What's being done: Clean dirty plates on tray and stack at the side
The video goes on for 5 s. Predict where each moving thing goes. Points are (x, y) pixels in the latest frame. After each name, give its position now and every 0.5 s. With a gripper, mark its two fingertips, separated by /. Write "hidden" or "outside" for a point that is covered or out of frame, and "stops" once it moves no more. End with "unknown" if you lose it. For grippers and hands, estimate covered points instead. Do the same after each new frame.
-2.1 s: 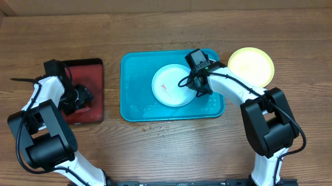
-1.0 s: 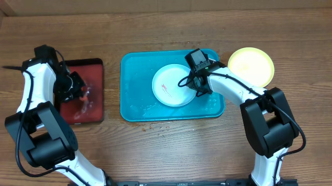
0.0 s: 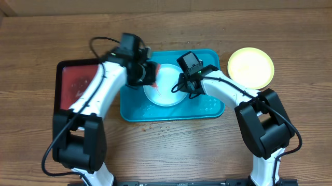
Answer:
red and dark green sponge: (154, 75) (158, 81) (162, 88) (165, 89) (167, 89) (167, 89) (165, 89) (158, 88) (160, 79) (164, 87) (136, 83)
robot's left gripper: (154, 79)/(154, 79) (163, 89)/(173, 88) (157, 81)/(168, 80) (161, 85)/(169, 85) (167, 85)/(167, 85) (170, 83)/(170, 83) (168, 84)/(169, 84) (151, 85)/(151, 85) (161, 73)/(161, 73) (161, 84)/(161, 84) (141, 83)/(141, 83)

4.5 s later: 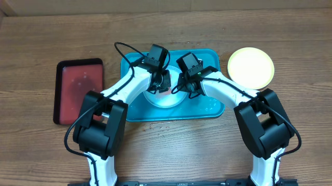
light blue plate: (164, 87) (164, 87) (163, 87) (163, 87) (168, 86) (178, 66) (183, 57) (189, 57) (218, 57) (248, 60) (250, 65)
red and dark green sponge: (164, 87) (136, 83) (108, 79) (88, 98) (81, 99) stops
robot's left gripper: (161, 84)/(161, 84) (141, 83)/(141, 83) (102, 75)/(103, 75) (78, 92)/(78, 92) (63, 88)/(77, 77) (58, 83)/(78, 65) stops
robot's right gripper: (187, 85)/(189, 86) (187, 86)/(187, 86) (187, 86)/(188, 86) (187, 86)/(188, 86) (190, 87)/(190, 87) (191, 59)/(192, 59) (189, 47)/(189, 47) (186, 54)/(186, 53) (250, 52)/(250, 52) (273, 68)/(273, 68) (276, 69)/(276, 69)

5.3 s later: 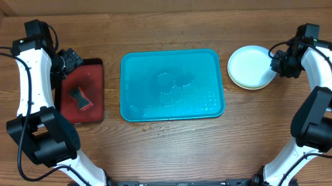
robot's right gripper: (272, 68)/(280, 72) (268, 66)/(291, 77) (254, 83)/(283, 90) (249, 102)/(279, 107) (247, 102)/(276, 107) (243, 112)/(270, 112) (239, 111)/(267, 106) (235, 107)/(262, 102) (239, 106)/(266, 103) stops

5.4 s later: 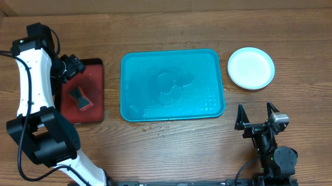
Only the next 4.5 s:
robot's left gripper: (60, 90)/(80, 72) (75, 76)/(100, 65) (83, 101)/(111, 96) (92, 105)/(118, 103) (92, 111)/(119, 110) (89, 111)/(116, 110) stops

